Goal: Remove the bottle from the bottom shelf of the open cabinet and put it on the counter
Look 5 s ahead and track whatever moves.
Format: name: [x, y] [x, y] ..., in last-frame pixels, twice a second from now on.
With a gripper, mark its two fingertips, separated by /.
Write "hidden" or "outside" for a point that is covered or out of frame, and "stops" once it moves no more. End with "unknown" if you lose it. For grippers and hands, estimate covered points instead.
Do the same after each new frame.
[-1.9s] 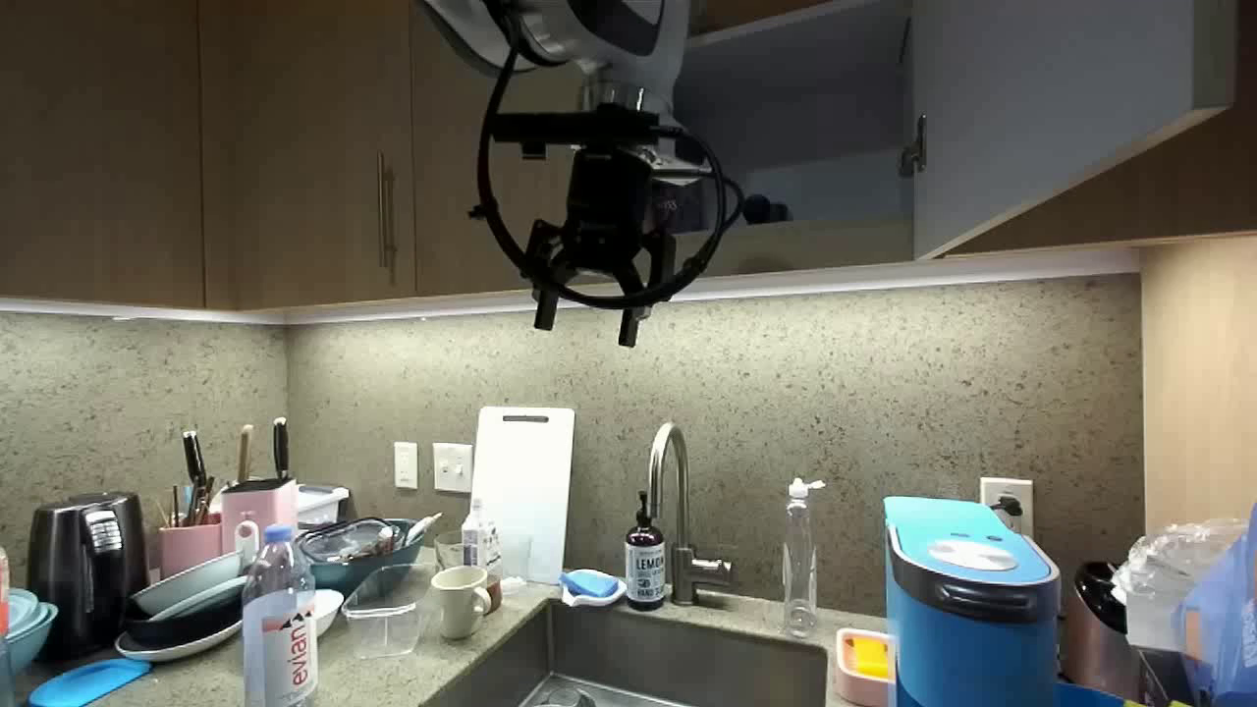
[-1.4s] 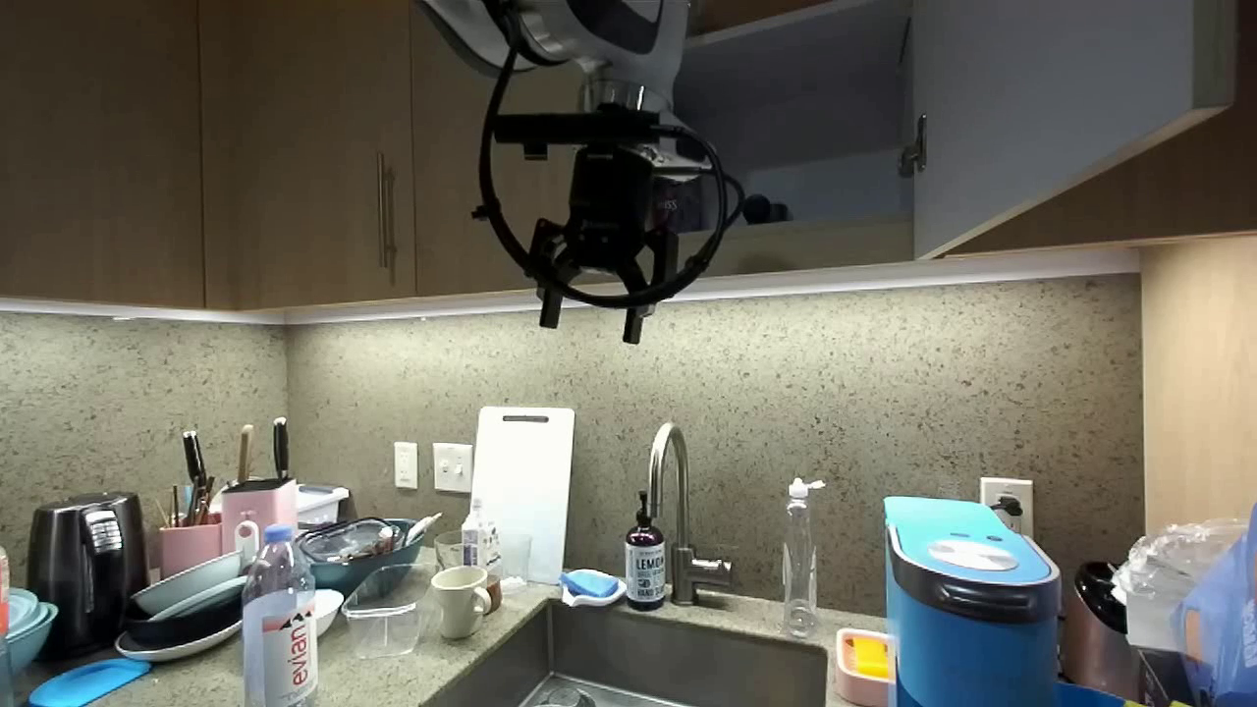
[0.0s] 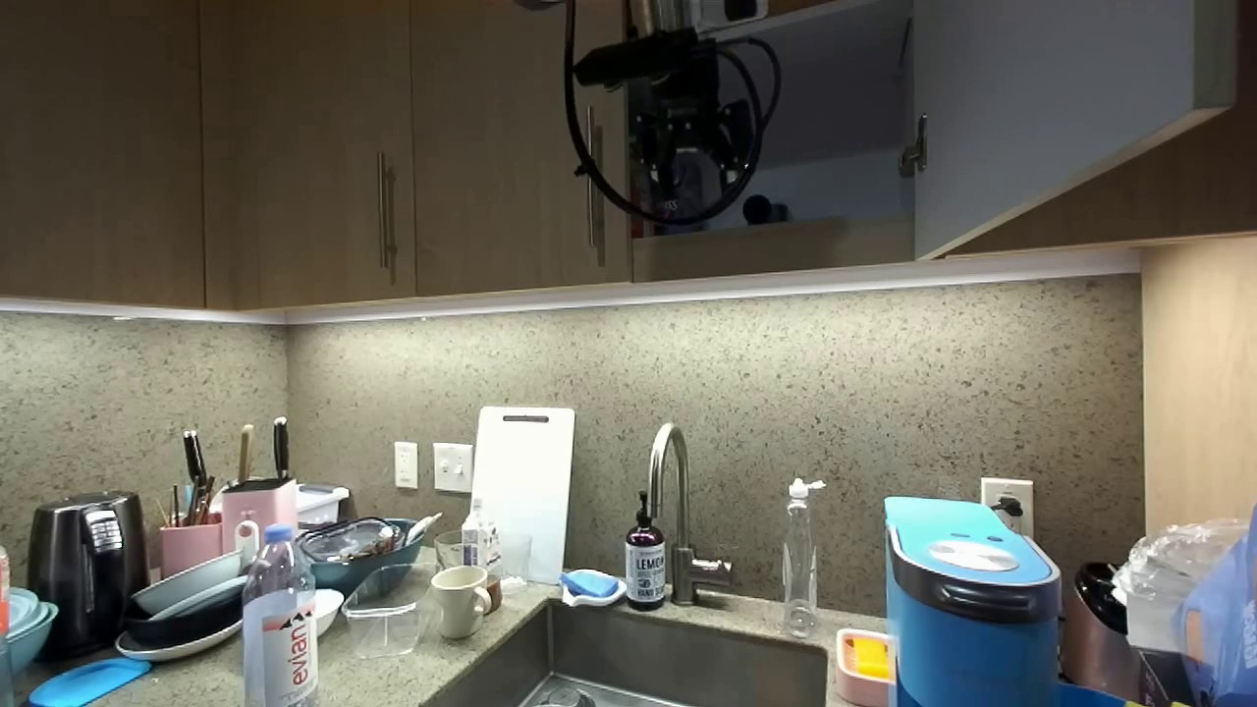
gripper: [729, 202]/[672, 199] [757, 190]/[707, 186] [752, 207]/[704, 203] [793, 177]/[744, 171] [791, 175]/[739, 170] [761, 198]/[705, 192] [760, 216]/[707, 209] [750, 235]/[704, 226] [752, 233]/[706, 224] [768, 198]/[722, 191] [768, 210]/[722, 201]

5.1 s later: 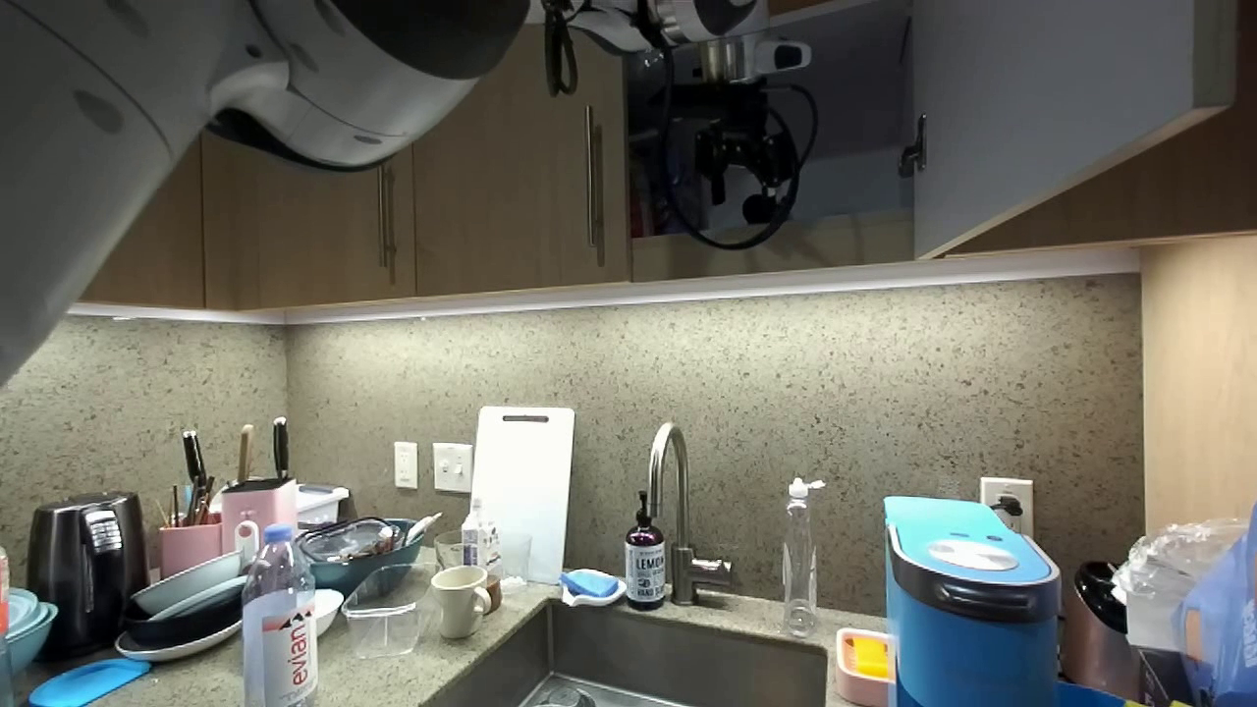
iced tea bottle with black cap: [768, 216] [768, 216] [763, 216] [752, 214] [740, 212] [722, 207] [713, 209] [698, 211] [697, 211] [691, 204] [678, 192]
gripper: [769, 212]/[723, 204] [773, 221]/[730, 213] [763, 225]/[741, 221] [763, 226]/[740, 221] [739, 215]/[714, 212] [729, 201]/[703, 198] [723, 205]/[697, 202] [707, 205]/[681, 202] [709, 208]/[683, 205] [715, 186]/[686, 184] [688, 142]/[658, 140]

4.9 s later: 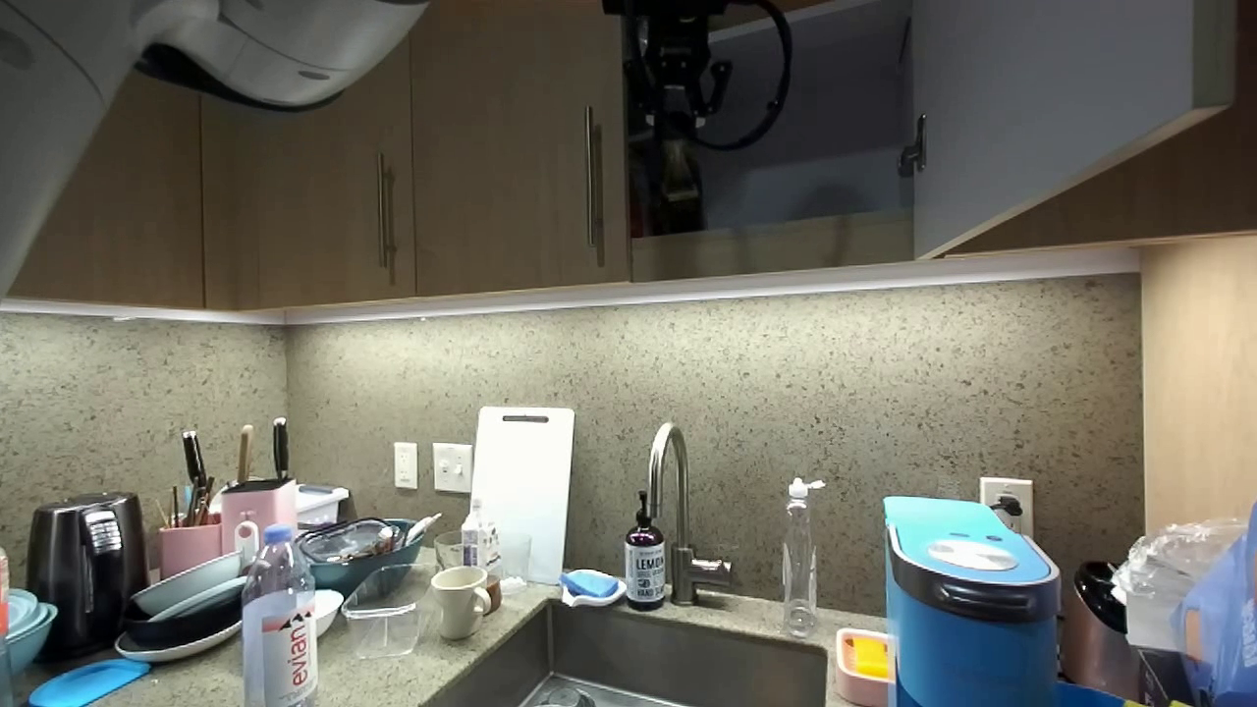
iced tea bottle with black cap: [680, 192] [672, 190] [670, 189] [666, 175] [662, 165] [658, 175] [660, 187] [664, 199] [681, 212] [692, 219] [687, 232]
gripper: [692, 145]/[662, 143] [686, 144]/[657, 141] [687, 142]/[657, 139] [687, 113]/[657, 111] [688, 93]/[657, 90] [686, 116]/[656, 113] [684, 129]/[653, 125] [686, 133]/[656, 130] [703, 153]/[672, 149] [718, 153]/[685, 150] [712, 169]/[679, 165]

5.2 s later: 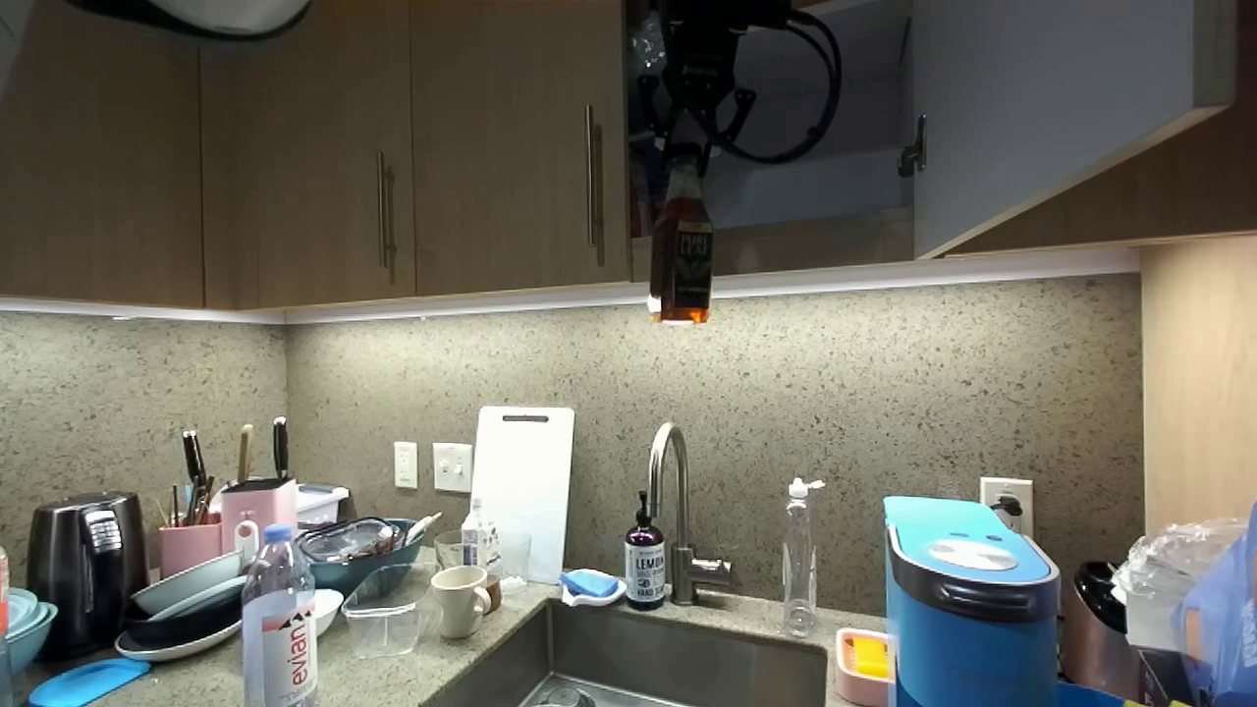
iced tea bottle with black cap: [682, 242] [639, 260] [633, 275] [620, 284] [615, 305] [619, 366] [627, 438] [631, 474] [641, 543] [652, 622] [647, 656]
gripper: [700, 177]/[667, 172] [656, 194]/[621, 188] [653, 204]/[618, 197] [635, 206]/[596, 197] [633, 220]/[594, 210] [643, 275]/[602, 264] [653, 340]/[609, 327] [659, 369]/[616, 357] [669, 433]/[627, 421] [684, 526]/[639, 515] [681, 538]/[637, 527]

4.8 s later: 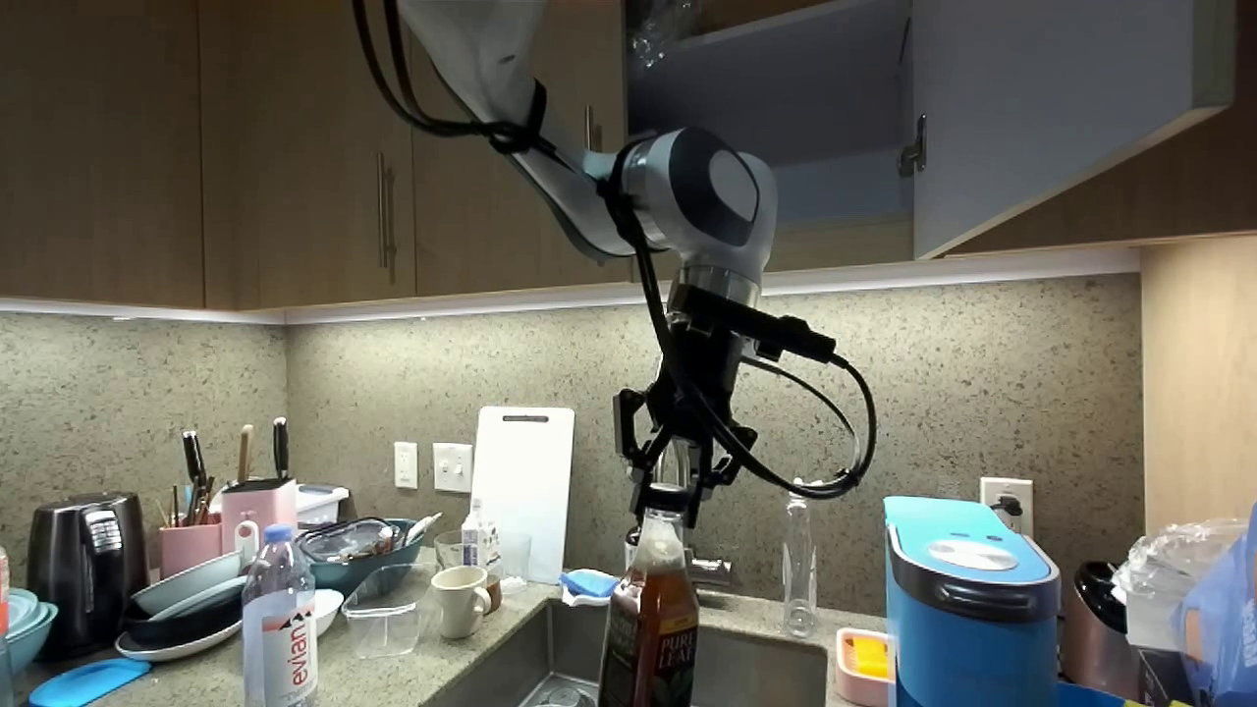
iced tea bottle with black cap: [652, 634] [639, 690] [640, 700] [642, 705] [666, 705] stops
gripper: [684, 527]/[640, 516] [673, 581]/[627, 570] [664, 640]/[618, 633] [672, 658]/[626, 652] [689, 664]/[645, 662] [686, 668]/[642, 666] stops

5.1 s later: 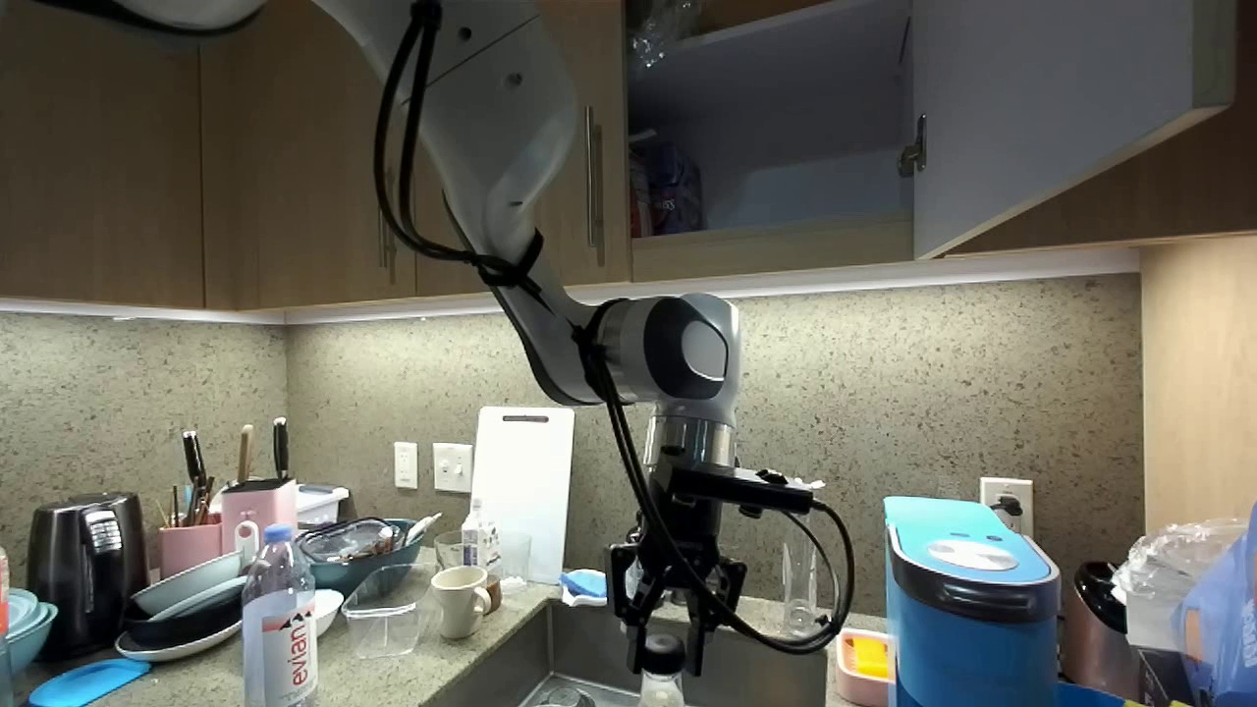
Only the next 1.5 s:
gripper: [689, 674]/[638, 672] [703, 662]/[617, 657] stops

